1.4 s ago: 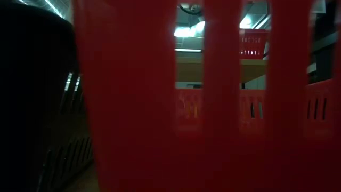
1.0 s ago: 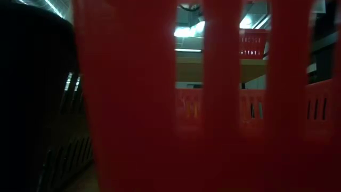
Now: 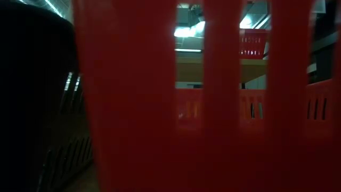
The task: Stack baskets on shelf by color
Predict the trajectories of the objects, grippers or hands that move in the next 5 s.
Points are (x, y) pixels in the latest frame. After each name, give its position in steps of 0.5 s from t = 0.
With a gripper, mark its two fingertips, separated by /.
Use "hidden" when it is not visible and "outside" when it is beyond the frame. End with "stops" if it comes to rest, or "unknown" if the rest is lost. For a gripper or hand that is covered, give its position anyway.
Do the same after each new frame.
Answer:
orange plastic item: (220, 111) (220, 111) (220, 111) (220, 111) (229, 49) hidden hidden hidden hidden hidden hidden
right gripper: outside outside outside (198, 99)/(213, 99) (205, 19)/(218, 19) outside outside outside outside outside outside

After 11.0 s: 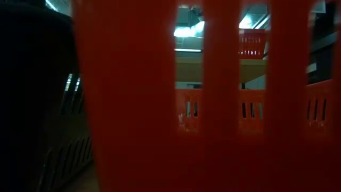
black slotted basket: hidden hidden hidden hidden hidden hidden hidden hidden (322, 63) hidden (175, 7)

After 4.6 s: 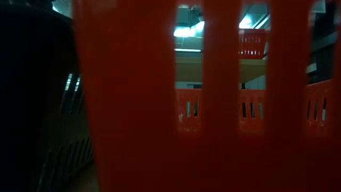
black slotted basket: hidden (175, 7) (178, 38) (179, 45) stops
right gripper: outside (182, 6)/(186, 8) (184, 34)/(189, 36) (185, 45)/(190, 46) (186, 47)/(191, 47) (187, 47)/(192, 47) (187, 47)/(193, 47) (183, 42)/(194, 43) (171, 18)/(185, 20) outside outside

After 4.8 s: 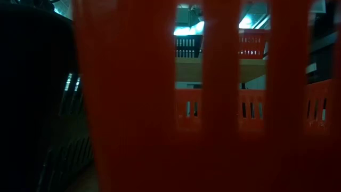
black slotted basket: (44, 101) (44, 101) (44, 101) (44, 101) (40, 89) (42, 99) (41, 79) (38, 42) hidden hidden (180, 26)

